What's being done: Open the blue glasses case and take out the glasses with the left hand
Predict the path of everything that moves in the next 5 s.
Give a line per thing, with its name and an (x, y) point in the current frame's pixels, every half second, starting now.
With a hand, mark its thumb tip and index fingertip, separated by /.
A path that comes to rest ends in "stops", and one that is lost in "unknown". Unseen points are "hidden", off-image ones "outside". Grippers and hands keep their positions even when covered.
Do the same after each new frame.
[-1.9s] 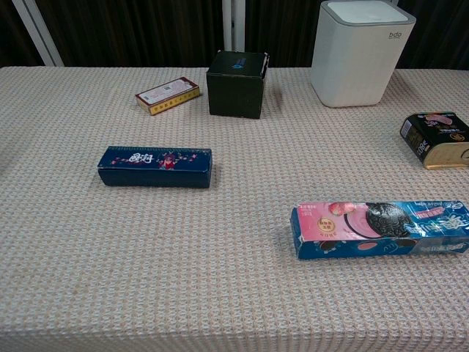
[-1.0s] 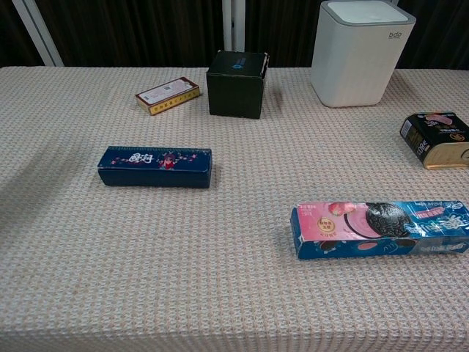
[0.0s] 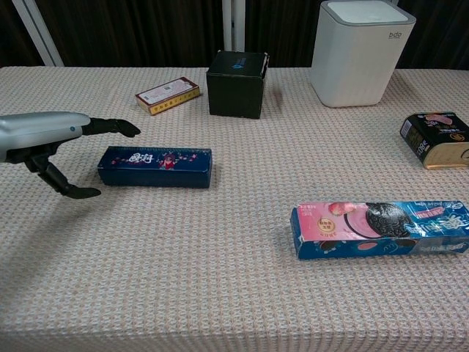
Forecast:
left robot hand: (100, 192)/(133, 136) (95, 194)/(122, 146) (97, 188)/(124, 142) (111, 179)/(141, 127) (117, 179)/(141, 138) (120, 175)/(139, 143) (120, 176)/(134, 150) (122, 175)/(132, 150) (127, 170)/(134, 149) (130, 164)/(136, 144) (123, 158)/(132, 131)

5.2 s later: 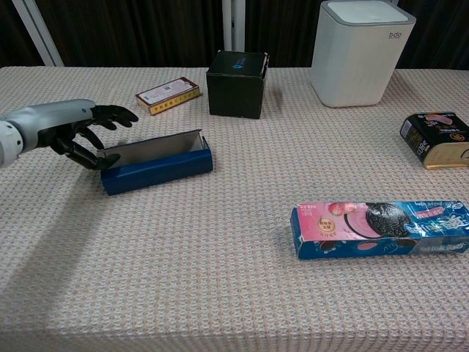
blue glasses case: (156, 162) (155, 157) (155, 156) (155, 156) (155, 161) (150, 173) (146, 180) (146, 180) (146, 180) (124, 176) (109, 176)
wire-framed glasses: hidden hidden hidden hidden hidden hidden hidden hidden hidden (146, 169) (129, 160)
left robot hand: (119, 156)/(130, 125) (116, 150)/(135, 112) (113, 150)/(145, 109) (110, 178)/(142, 140) (106, 207)/(124, 174) (119, 212)/(140, 178) (153, 196)/(176, 168) (184, 179)/(205, 161) (184, 164)/(205, 160) (157, 141)/(174, 139) (118, 133)/(133, 130)

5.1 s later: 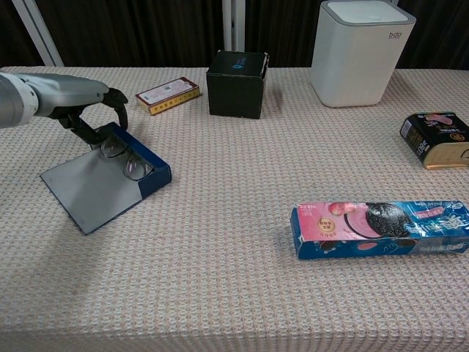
blue glasses case: (107, 177) (98, 189) (101, 199) (101, 199) (101, 199) (101, 199) (101, 199) (101, 199) (102, 197) (109, 182) (116, 170)
wire-framed glasses: (125, 158) (109, 165) (101, 175) (100, 175) (100, 175) (100, 175) (100, 175) (101, 175) (101, 173) (108, 158) (114, 162)
left robot hand: (109, 132)/(125, 129) (79, 135)/(88, 143) (70, 148)/(80, 152) (87, 156)/(111, 129) (104, 161)/(121, 138) (104, 165)/(117, 146) (107, 165)/(117, 150) (110, 163)/(118, 152) (112, 161)/(117, 151) (118, 146)/(122, 135) (124, 136)/(129, 124)

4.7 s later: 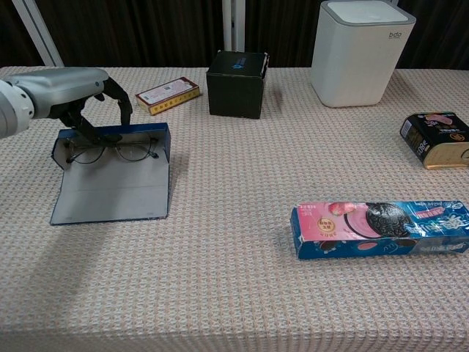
blue glasses case: (113, 173) (119, 168) (120, 161) (122, 166) stops
wire-framed glasses: (111, 149) (116, 171) (113, 183) (111, 183) (111, 183) (111, 183) (112, 184) (114, 188) (113, 191) (112, 186) (95, 206)
left robot hand: (121, 137)/(125, 125) (127, 135)/(131, 122) (128, 130)/(133, 117) (124, 141)/(137, 96) (112, 148)/(130, 112) (103, 186)/(120, 156) (114, 192)/(126, 169) (115, 186)/(118, 183) (114, 186)/(116, 183) (108, 180)/(110, 178) (88, 200)/(90, 197)

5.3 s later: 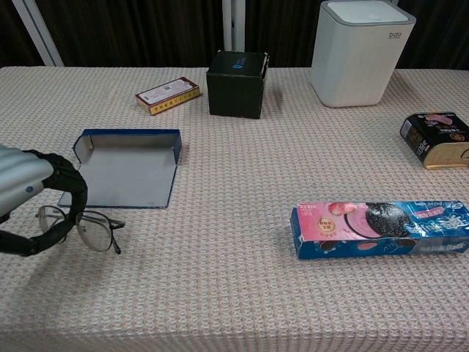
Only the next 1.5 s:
wire-framed glasses: (79, 229) (85, 248) (96, 249) (96, 249)
left robot hand: (70, 222)/(73, 219) (72, 239)/(87, 214) (74, 237)/(106, 180) outside

